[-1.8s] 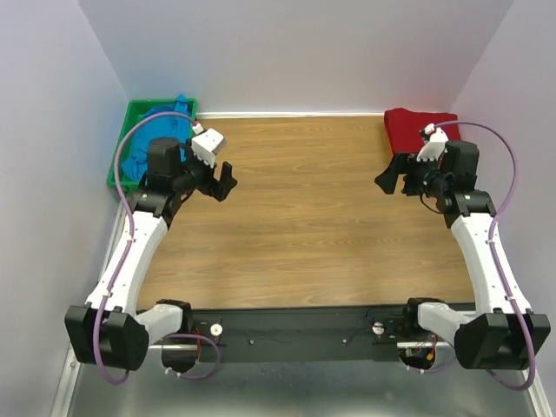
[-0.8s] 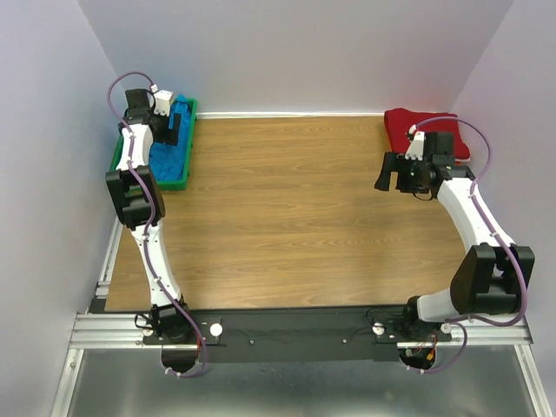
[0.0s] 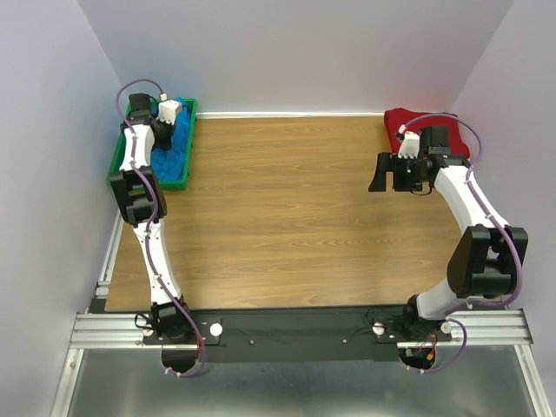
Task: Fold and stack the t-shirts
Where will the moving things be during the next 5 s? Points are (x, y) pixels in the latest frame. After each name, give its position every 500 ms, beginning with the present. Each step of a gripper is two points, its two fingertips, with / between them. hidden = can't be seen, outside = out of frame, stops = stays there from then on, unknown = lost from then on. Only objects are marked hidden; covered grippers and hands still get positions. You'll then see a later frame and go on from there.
blue t-shirt: (160, 144) (235, 125) (293, 166) (314, 224) (314, 224) (314, 224) (316, 221) (323, 207) (309, 204) (306, 209) (306, 210)
robot's left gripper: (169, 147)/(169, 147) (208, 71)/(208, 71) (235, 75)/(252, 97) (224, 174)/(236, 192) (297, 193)/(300, 217) (321, 199)/(322, 220) (315, 211)/(315, 211) (277, 152)/(277, 152) (239, 122)/(239, 122) (235, 143)/(235, 143) (233, 158)/(233, 158)
robot's right gripper: (370, 189)/(394, 189) (371, 186)/(394, 185) (371, 186)/(394, 185) (376, 203)/(398, 199) (382, 228)/(402, 224) (391, 226)/(394, 226) (390, 217)/(390, 217) (412, 158)/(412, 158) (438, 101)/(438, 101) (417, 134)/(423, 132) (370, 179)/(380, 178)

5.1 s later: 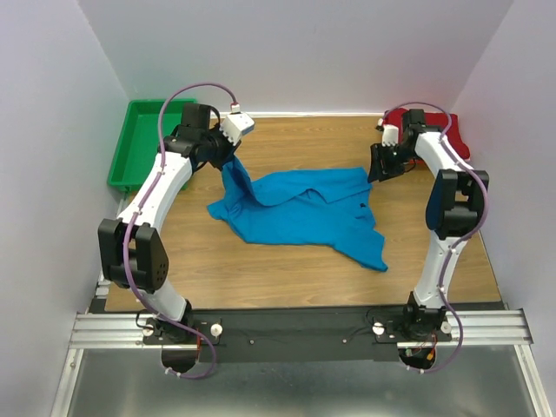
blue t-shirt: (306, 210) (306, 210) (305, 209) (313, 204) (323, 185) (320, 201) (318, 208) (318, 208) (318, 208) (317, 208) (313, 200)
robot's left gripper: (232, 157)/(232, 157) (230, 158)/(230, 158) (223, 158)/(223, 158) (220, 179)/(220, 179) (210, 151)/(210, 151) (214, 180)/(214, 180) (214, 186)/(214, 186) (214, 186)/(214, 186) (215, 188)/(215, 188) (215, 187)/(215, 187) (196, 150)/(196, 150)
robot's right gripper: (368, 181)/(378, 180) (361, 181)/(370, 182) (362, 182)/(362, 182) (367, 162)/(367, 162) (384, 136)/(384, 136) (377, 196)/(377, 196) (374, 218)/(384, 219) (376, 219)/(386, 220) (379, 219)/(385, 219) (378, 215)/(378, 215) (390, 154)/(390, 154)

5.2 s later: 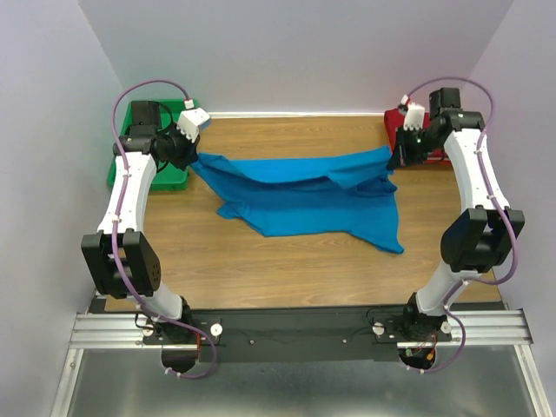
blue t-shirt: (312, 195) (310, 206) (309, 215) (309, 215) (309, 215) (309, 215) (309, 215) (312, 210) (316, 202) (320, 181) (314, 157)
robot's left gripper: (197, 157)/(197, 157) (200, 182)/(200, 182) (201, 182)/(201, 182) (201, 182)/(201, 182) (201, 180)/(201, 180) (201, 180)/(201, 180) (201, 180)/(201, 180) (201, 181)/(201, 181) (193, 180)/(193, 180) (183, 155)/(183, 155) (173, 138)/(173, 138)
robot's right gripper: (388, 168)/(388, 168) (378, 230)/(381, 231) (376, 232)/(379, 232) (374, 231)/(378, 231) (366, 234)/(370, 233) (363, 238)/(371, 237) (362, 243)/(367, 242) (367, 233)/(367, 233) (393, 169)/(393, 169) (425, 122)/(425, 122) (453, 100)/(453, 100)

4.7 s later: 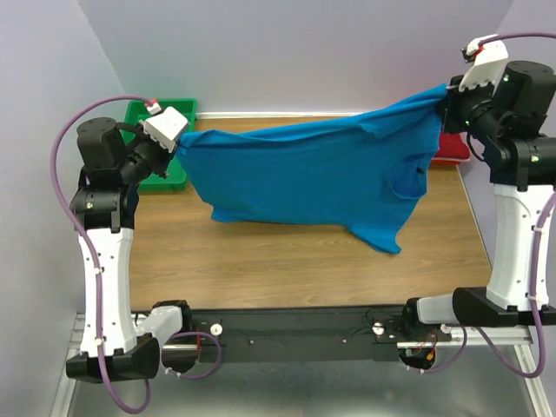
blue t-shirt: (321, 169) (309, 148) (309, 104) (313, 77) (294, 162) (298, 177) (301, 189) (299, 190) (296, 196) stops
robot's left gripper: (177, 140)/(177, 140) (173, 113)/(173, 113) (183, 33)/(183, 33) (181, 68)/(181, 68) (203, 196)/(203, 196) (195, 238)/(198, 250) (204, 234)/(205, 246) (208, 250)/(208, 250) (193, 251)/(191, 257) (277, 212)/(272, 226) (349, 255)/(345, 265)
robot's right gripper: (439, 105)/(439, 105) (452, 79)/(452, 79) (427, 37)/(427, 37) (420, 72)/(420, 72) (385, 192)/(385, 192) (391, 251)/(395, 248) (384, 232)/(387, 229) (374, 234)/(375, 233) (377, 232)/(381, 230) (375, 223)/(377, 222) (371, 230)/(372, 229)

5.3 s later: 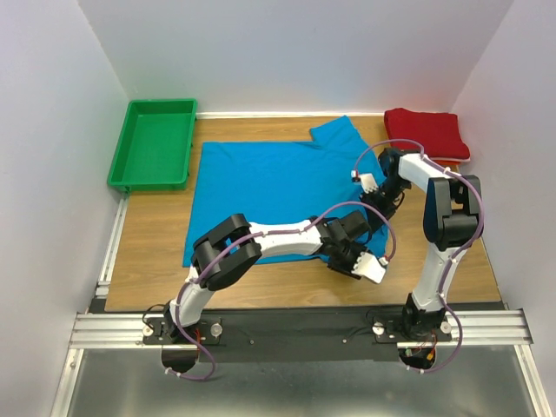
blue t-shirt: (295, 199) (295, 199) (293, 194) (293, 194) (293, 194) (293, 194) (293, 194) (293, 194) (294, 200) (296, 206) (297, 212)
robot's left gripper: (352, 264)/(347, 273) (349, 270)/(349, 270) (348, 223)/(348, 223) (323, 213)/(324, 219) (335, 251)/(332, 263) (335, 235)/(331, 247) (330, 228)/(328, 237) (332, 227)/(330, 236) (333, 232)/(333, 232) (340, 264)/(340, 264) (331, 284)/(323, 295)
robot's right gripper: (371, 232)/(372, 231) (372, 234)/(373, 234) (373, 233)/(375, 233) (376, 218)/(381, 215) (360, 234)/(366, 230) (361, 236)/(363, 235) (362, 236)/(363, 235) (362, 235)/(363, 235) (362, 235)/(364, 234) (374, 228)/(381, 224) (378, 227)/(384, 224)

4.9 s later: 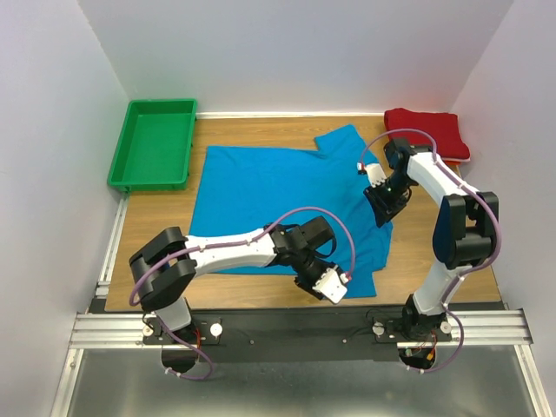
blue t-shirt: (297, 212) (297, 212) (297, 212) (298, 215) (298, 215) (298, 215) (298, 215) (300, 202) stops
robot's left gripper: (331, 286)/(322, 297) (356, 279)/(354, 283) (362, 290)/(362, 292) (359, 302)/(354, 308) (278, 194)/(280, 205) (228, 161)/(234, 167) (227, 167)/(232, 169) (226, 153)/(231, 157) (218, 107)/(238, 123) (205, 159)/(216, 183) (201, 217)/(206, 241)
robot's right gripper: (378, 226)/(385, 222) (376, 237)/(380, 235) (376, 236)/(380, 234) (377, 232)/(380, 230) (379, 219)/(383, 217) (370, 178)/(374, 176) (367, 169)/(369, 168) (368, 153)/(372, 151) (359, 132)/(381, 121) (365, 193)/(380, 173) (380, 255)/(385, 242)

